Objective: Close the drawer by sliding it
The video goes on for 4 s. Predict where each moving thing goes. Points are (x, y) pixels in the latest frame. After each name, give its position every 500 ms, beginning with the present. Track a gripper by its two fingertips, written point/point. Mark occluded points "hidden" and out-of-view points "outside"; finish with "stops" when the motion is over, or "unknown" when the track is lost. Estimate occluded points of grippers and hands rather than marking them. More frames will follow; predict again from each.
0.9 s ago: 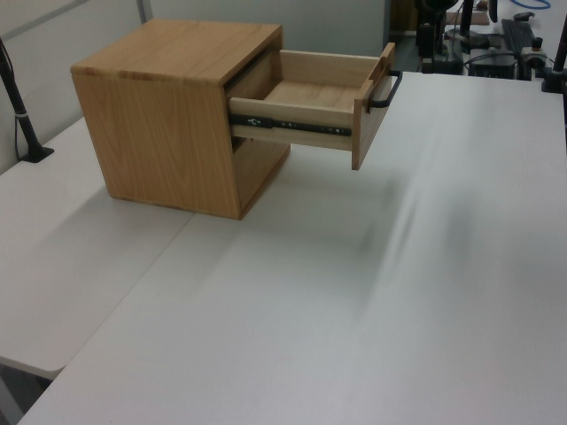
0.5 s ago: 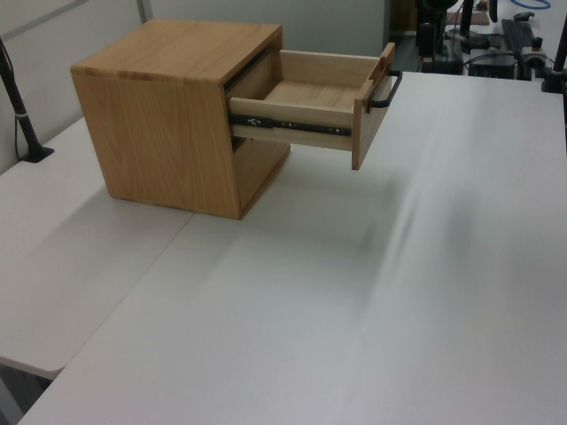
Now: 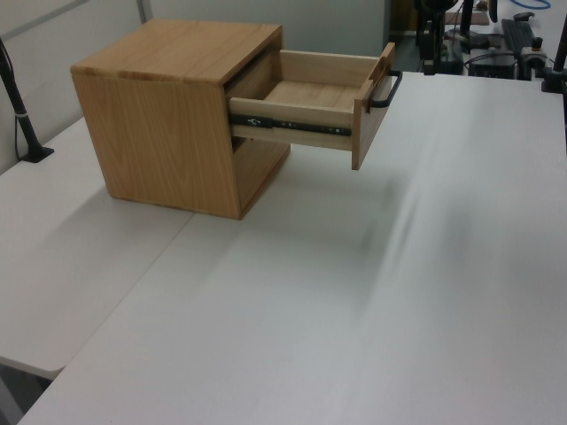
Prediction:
wooden drawer with black handle: (319, 102) (318, 102) (310, 100) (283, 98) (244, 93) (216, 90) (204, 89) stops
gripper: (435, 62)/(430, 75) (430, 78)/(428, 81) (400, 100)/(399, 101) (363, 101)/(363, 101) (318, 94)/(318, 94) (285, 97)/(285, 97) (266, 99)/(266, 99) (263, 98)/(263, 98) (305, 85)/(300, 87)

